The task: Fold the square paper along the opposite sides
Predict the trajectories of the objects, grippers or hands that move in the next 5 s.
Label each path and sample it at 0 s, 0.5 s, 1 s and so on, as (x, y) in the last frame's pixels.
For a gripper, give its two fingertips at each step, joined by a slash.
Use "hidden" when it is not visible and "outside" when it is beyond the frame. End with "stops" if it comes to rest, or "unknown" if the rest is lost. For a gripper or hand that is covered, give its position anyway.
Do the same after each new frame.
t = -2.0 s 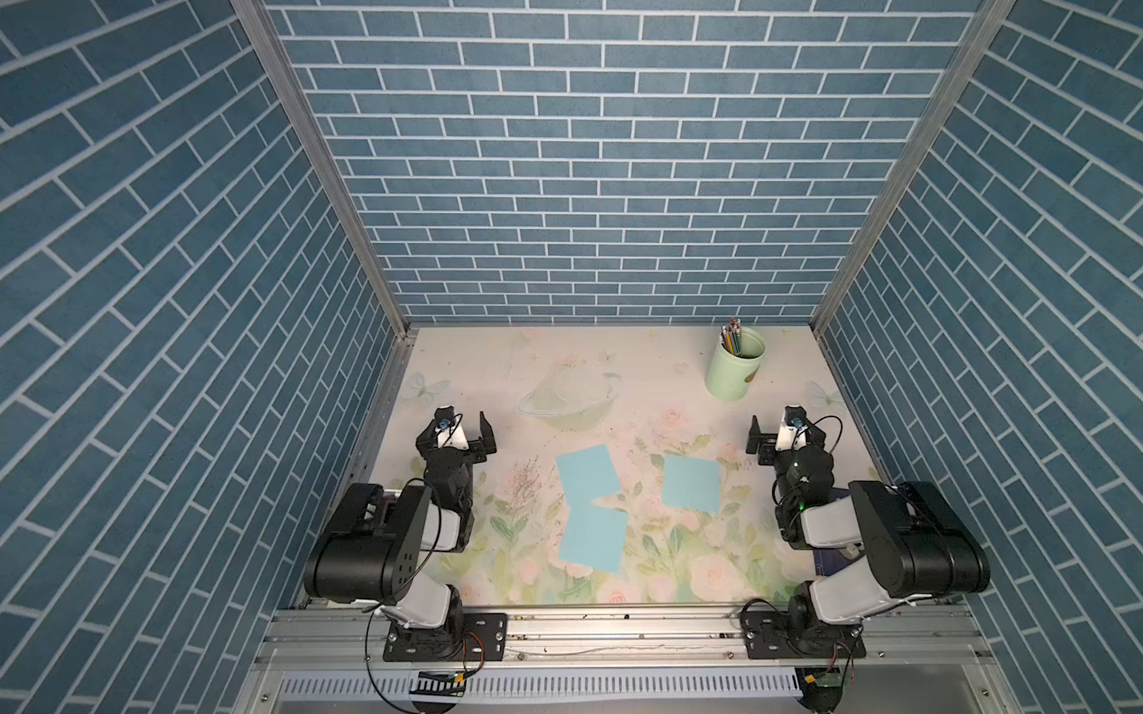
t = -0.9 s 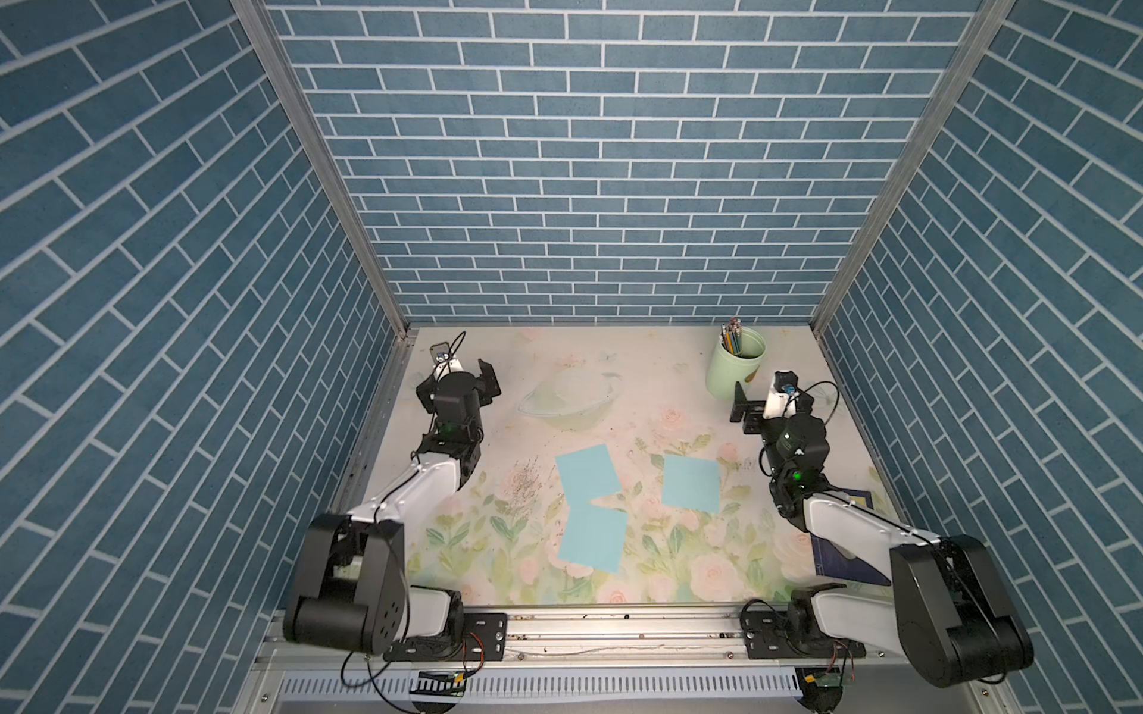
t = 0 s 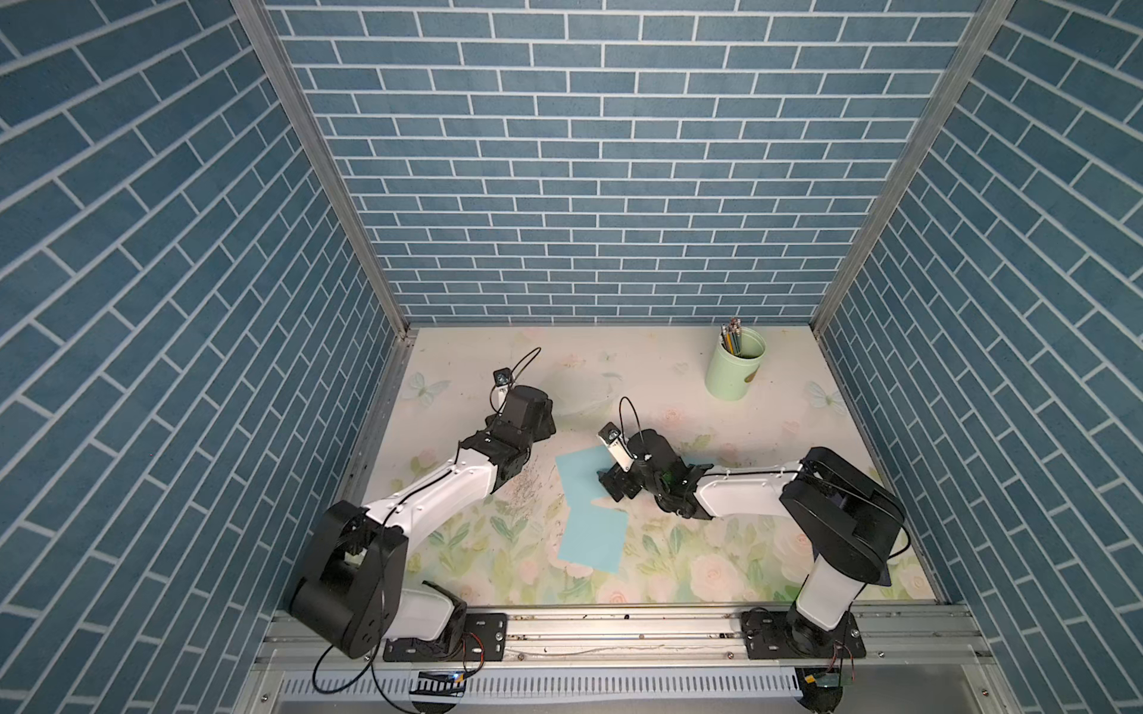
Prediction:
robot's left gripper: (508, 417)/(542, 408) (524, 421)/(559, 413) (548, 431)/(576, 426) (541, 431)/(572, 425) (548, 442)/(577, 436) (558, 474)/(585, 468) (560, 469)/(590, 461) stops
robot's right gripper: (598, 473)/(627, 442) (608, 456)/(638, 431) (612, 440)/(641, 419) (599, 462)/(626, 438) (613, 425)/(640, 408) (607, 461)/(624, 445) (605, 488)/(618, 474) (588, 488)/(599, 475) (602, 469)/(615, 458) (595, 487)/(608, 476) (593, 481)/(606, 470)

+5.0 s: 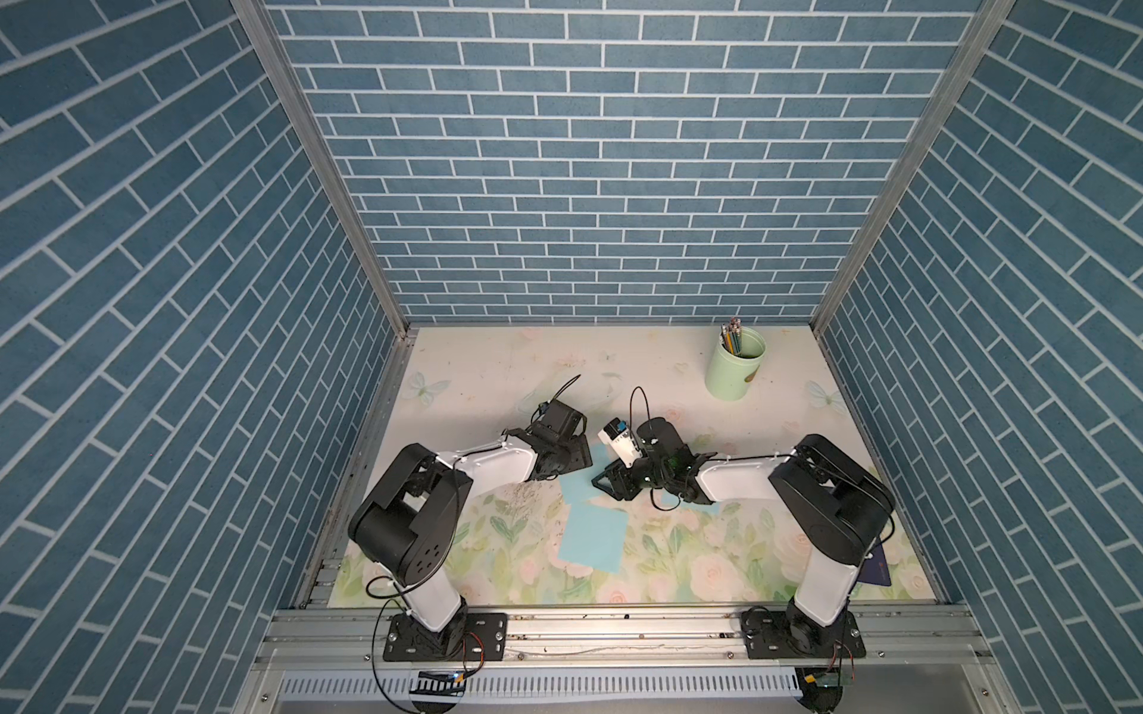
light blue square paper: (588, 473) (586, 473) (575, 466) (573, 469) (589, 438) (605, 407) (610, 392) (614, 391) (619, 362) stops
robot's left gripper: (555, 463)/(586, 455) (547, 467)/(587, 456) (559, 461)/(591, 452) (566, 462)/(573, 460) (592, 392)/(596, 391) (610, 384)/(615, 384) (609, 377)/(614, 377) (600, 376)/(613, 376) (586, 355)/(608, 355) (597, 359)/(603, 359) (596, 360)/(596, 360)
robot's right gripper: (593, 481)/(606, 470) (601, 487)/(615, 478) (584, 489)/(596, 480) (590, 482)/(603, 473) (614, 412)/(624, 410) (615, 392)/(620, 392) (616, 391)/(619, 391) (624, 385)/(624, 385) (635, 355)/(635, 355) stops

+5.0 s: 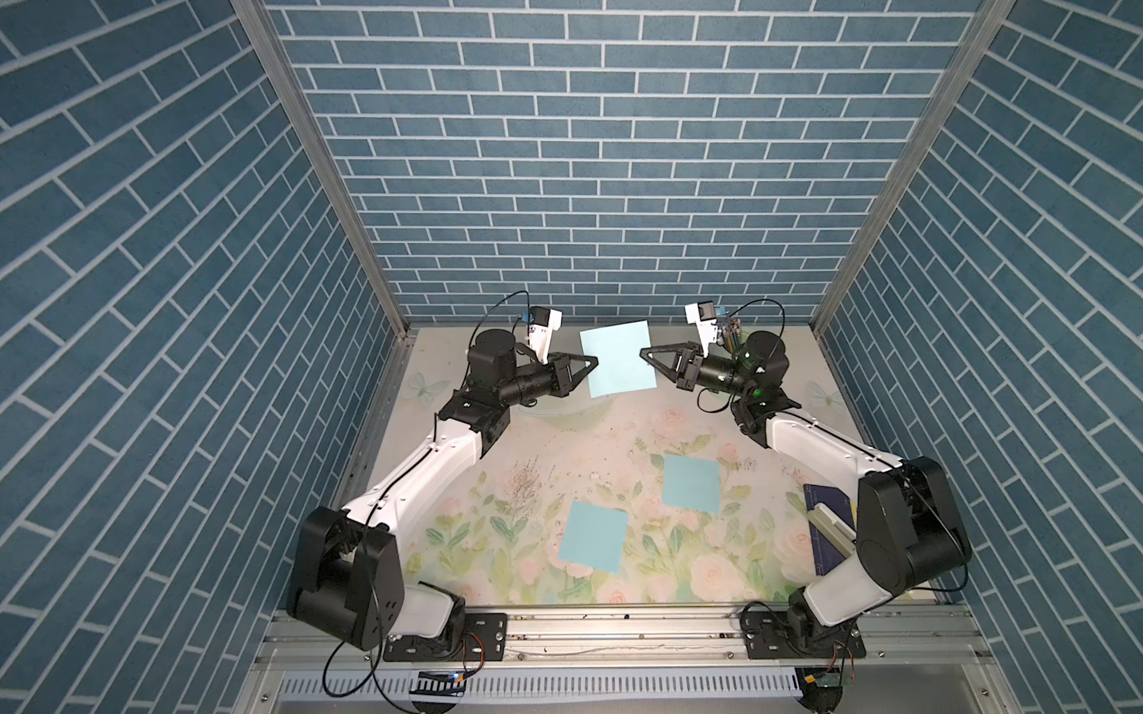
robot's left gripper: (596, 360)/(596, 360) (615, 349)/(615, 349) stops
robot's right gripper: (642, 351)/(642, 351) (649, 350)/(653, 350) (631, 352)/(637, 350) (637, 350)/(645, 345) (639, 347)/(645, 341) (641, 342)/(644, 336) (625, 349)/(627, 342) (613, 360)/(611, 351) stops

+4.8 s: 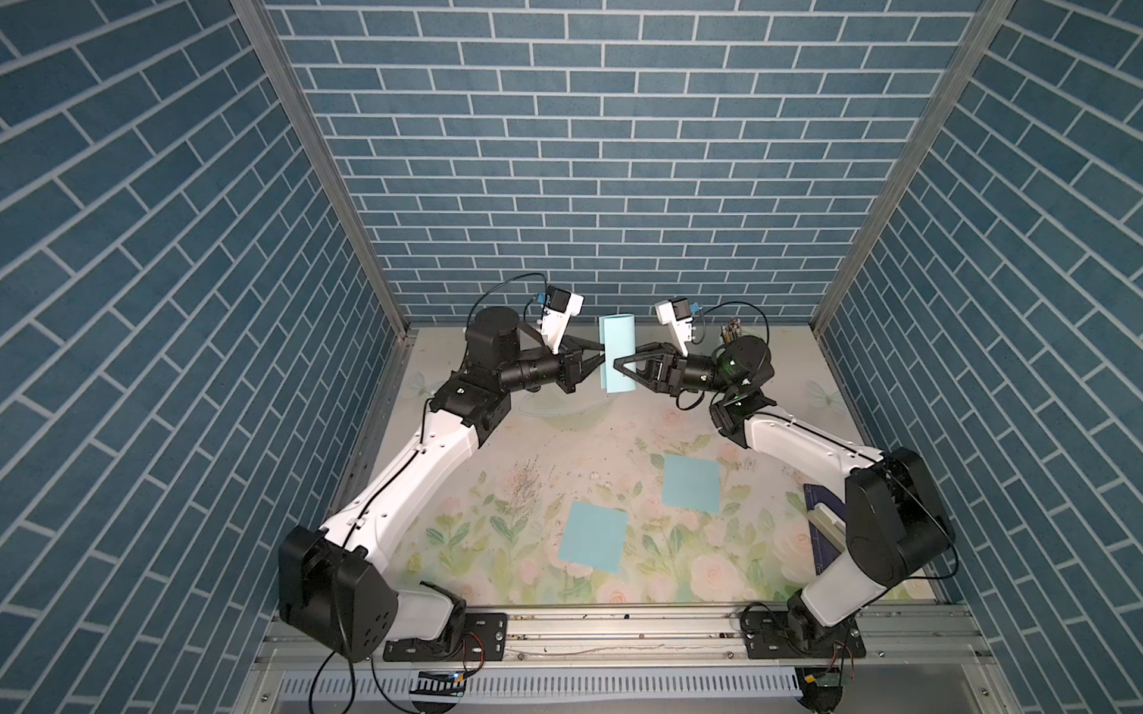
robot's right gripper: (615, 362)/(613, 357) (619, 359)/(617, 355) (619, 358)/(618, 355) (619, 356)/(618, 353) (618, 357)/(616, 353) (612, 360)/(611, 356) (621, 362)/(617, 351) (645, 352)/(637, 332) (650, 353)/(640, 336) (642, 353)/(637, 345) (636, 351)/(634, 347)

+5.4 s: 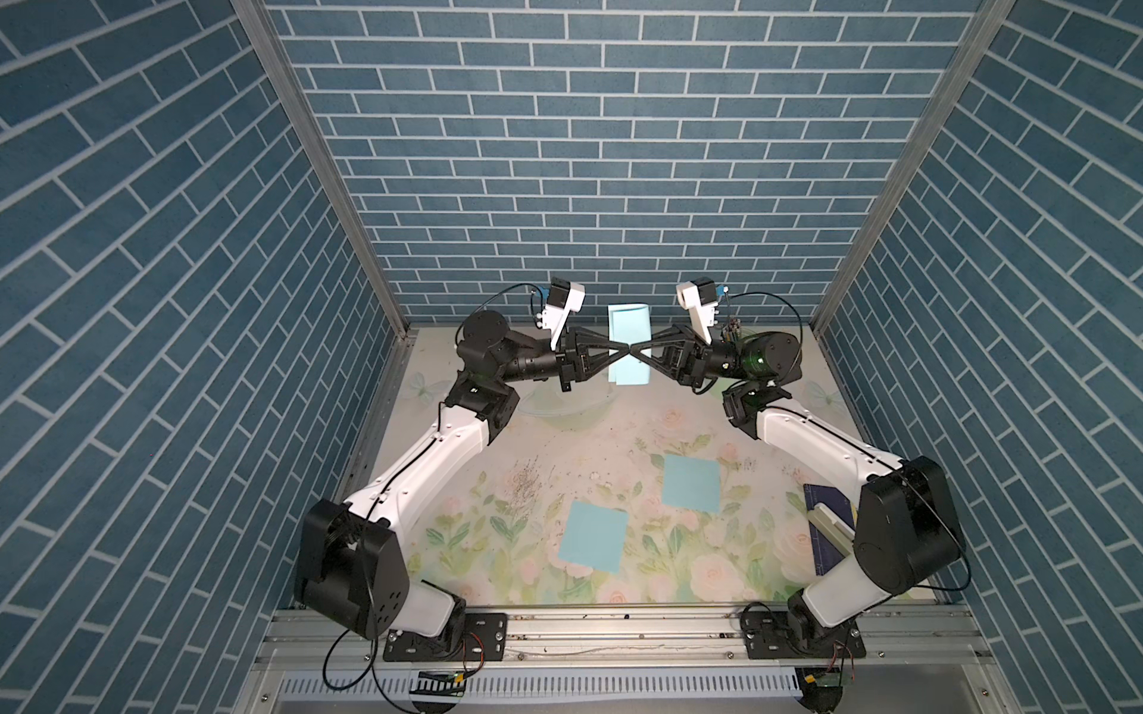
robot's right gripper: (631, 349)/(629, 347) (632, 350)/(628, 343) (634, 357)/(627, 346) (632, 353)/(631, 351) (631, 352)/(631, 351) (635, 352)/(630, 344) (635, 337)/(630, 330) (639, 328)/(635, 318) (641, 323)/(639, 320) (644, 325)/(639, 316) (638, 338)/(636, 334)

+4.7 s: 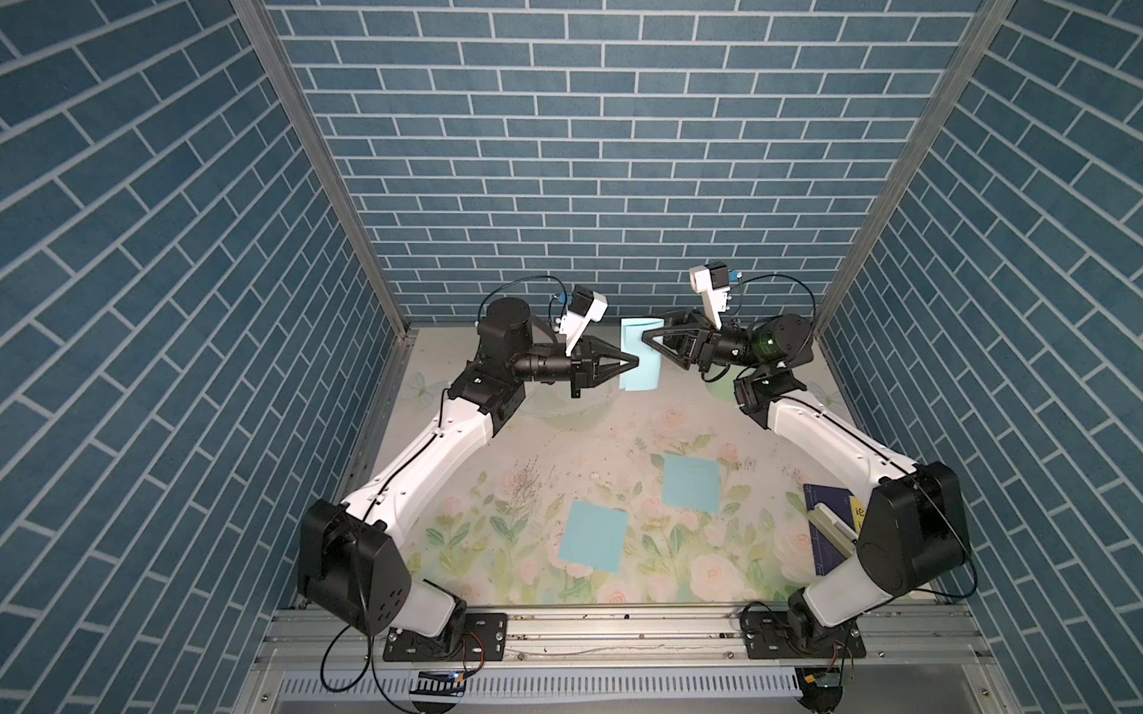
light blue square paper: (641, 353) (641, 355) (643, 352) (639, 344) (626, 331) (621, 333) (620, 338) stops
robot's left gripper: (637, 360)/(637, 361) (636, 359)/(637, 362) (639, 343)/(642, 352) (637, 339)/(637, 340) (626, 329)/(626, 329) (621, 329)/(621, 329) (620, 334)/(620, 334) (618, 338)/(619, 339) stops
robot's right gripper: (643, 335)/(636, 323) (637, 336)/(637, 335) (638, 332)/(638, 332) (640, 333)/(636, 327) (633, 347)/(633, 347) (635, 360)/(631, 354) (635, 364)/(632, 357) (634, 335)/(634, 335) (633, 327)/(628, 315) (626, 312)/(626, 312) (627, 310)/(627, 310)

